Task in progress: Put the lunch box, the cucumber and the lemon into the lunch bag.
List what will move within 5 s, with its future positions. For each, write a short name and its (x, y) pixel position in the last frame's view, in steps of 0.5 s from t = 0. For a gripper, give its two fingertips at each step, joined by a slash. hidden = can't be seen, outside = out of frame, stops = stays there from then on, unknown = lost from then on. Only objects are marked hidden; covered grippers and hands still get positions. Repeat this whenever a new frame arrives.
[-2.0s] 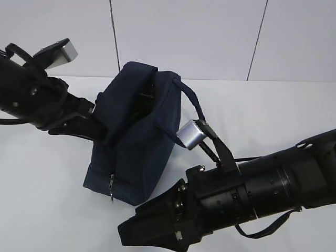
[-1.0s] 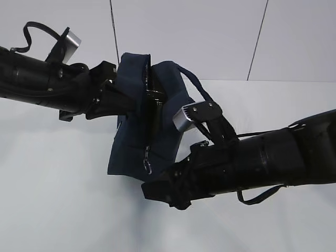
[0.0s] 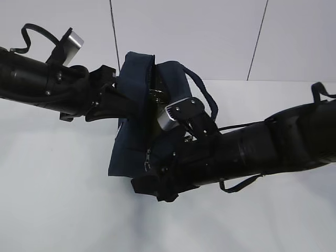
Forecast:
navy blue lunch bag: (150, 119) (151, 118) (154, 118) (157, 118) (160, 117) (162, 117) stops
robot's left gripper: (141, 108)/(142, 107) (142, 108)/(142, 108) (142, 110)/(142, 110) (144, 111)/(144, 110) (150, 109)/(150, 108) stops
robot's right gripper: (134, 185)/(150, 170) (130, 190)/(143, 172) (137, 182)/(150, 164) (145, 190)/(157, 171) (155, 179)/(169, 162) (153, 175)/(169, 161) (138, 172)/(153, 156) (148, 169)/(162, 155) (151, 167)/(160, 158) (148, 161)/(157, 151) (147, 160)/(156, 151)

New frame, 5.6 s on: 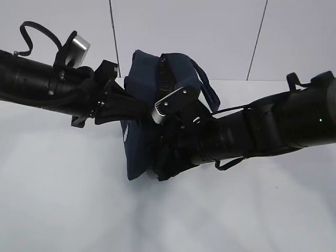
navy blue lunch bag: (162, 115) (161, 116) (156, 118) (153, 120) (152, 121) (151, 122) (151, 122) (151, 122) (150, 122) (149, 122) (148, 121)
robot's left gripper: (152, 109)/(152, 109) (151, 113)/(151, 112) (144, 117)/(145, 117) (143, 117)/(143, 117) (141, 119)/(144, 116) (134, 121)/(150, 114) (116, 115)/(131, 115) (96, 135)/(110, 144) (108, 147)/(117, 161) (119, 147)/(127, 159) (128, 143)/(136, 157)
robot's right gripper: (156, 155)/(157, 155) (157, 154)/(158, 154) (159, 155)/(160, 155) (152, 169)/(152, 169) (153, 170)/(154, 170) (154, 171)/(155, 171) (155, 174)/(156, 174) (154, 175)/(154, 175) (152, 178)/(152, 178) (150, 175)/(150, 175) (147, 176)/(147, 176)

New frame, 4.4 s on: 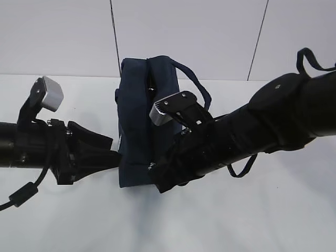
robot's left gripper: (117, 145)/(125, 156) (130, 143)/(137, 157) (125, 145)/(133, 158) (130, 157)/(135, 168) (132, 162)/(133, 162) stops
robot's right gripper: (151, 177)/(151, 177) (147, 176)/(148, 176) (146, 178)/(147, 178) (146, 180)/(146, 180) (146, 181)/(146, 181) (145, 172)/(145, 172) (155, 171)/(155, 171) (159, 163)/(159, 163) (156, 157)/(157, 157) (149, 139)/(149, 139) (149, 126)/(149, 126)

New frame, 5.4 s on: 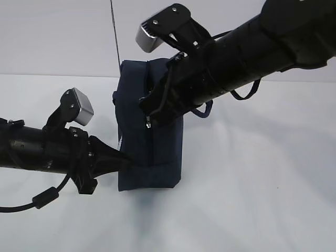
navy blue lunch bag: (149, 124) (149, 124) (149, 125) (149, 125) (151, 128) (153, 130) stops
robot's left gripper: (133, 162)/(133, 163) (133, 162)/(133, 162) (133, 162)/(133, 162) (132, 164)/(132, 164) (132, 164)/(132, 164) (141, 173)/(141, 173) (140, 175)/(140, 175) (137, 175)/(137, 175) (132, 168)/(132, 168) (129, 153)/(138, 161) (135, 152)/(148, 160)
robot's right gripper: (145, 108)/(145, 107) (147, 96)/(147, 96) (140, 83)/(140, 83) (139, 81)/(139, 80) (150, 72)/(150, 72) (146, 63)/(146, 62) (152, 57)/(152, 57) (150, 61)/(150, 61) (148, 64)/(148, 64) (148, 63)/(148, 63) (145, 66)/(146, 66)

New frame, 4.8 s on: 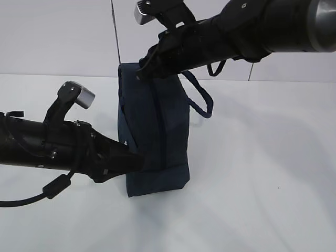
navy blue lunch bag: (154, 129) (156, 129) (155, 127) (155, 126) (151, 129) (148, 134) (146, 138) (146, 138) (146, 138) (145, 137) (138, 130)
robot's left gripper: (134, 152)/(147, 161) (143, 129)/(157, 138) (154, 139)/(157, 141) (149, 134)/(150, 135) (142, 150)/(142, 150) (136, 157)/(136, 157) (134, 159)/(134, 159) (133, 158)/(133, 159) (132, 158)/(133, 159) (131, 158)/(131, 158) (104, 145)/(104, 145)
robot's right gripper: (146, 65)/(146, 65) (144, 66)/(144, 66) (143, 66)/(143, 66) (141, 56)/(141, 56) (142, 54)/(142, 54) (143, 53)/(143, 53) (144, 55)/(144, 55) (147, 51)/(147, 51) (148, 52)/(148, 52) (159, 53)/(159, 53) (161, 57)/(161, 57)

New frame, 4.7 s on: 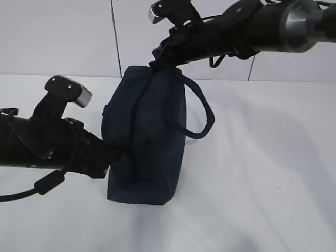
navy blue lunch bag: (144, 136) (134, 125) (132, 124) (124, 124) (121, 125) (121, 124) (126, 123) (126, 123) (125, 124) stops
robot's left gripper: (123, 153)/(123, 154) (91, 125)/(91, 125) (86, 112)/(86, 113) (73, 102)/(74, 102) (80, 101)/(80, 101) (80, 101)/(80, 101) (76, 100)/(77, 100) (77, 100)/(77, 100) (76, 101)/(76, 101) (76, 105)/(77, 105) (76, 105)/(77, 105)
robot's right gripper: (159, 54)/(160, 54) (162, 62)/(162, 62) (163, 81)/(163, 80) (163, 85)/(163, 85) (166, 83)/(166, 83) (180, 88)/(180, 88) (197, 84)/(197, 84) (194, 95)/(194, 95) (190, 107)/(190, 107) (188, 122)/(188, 122) (189, 110)/(189, 110)

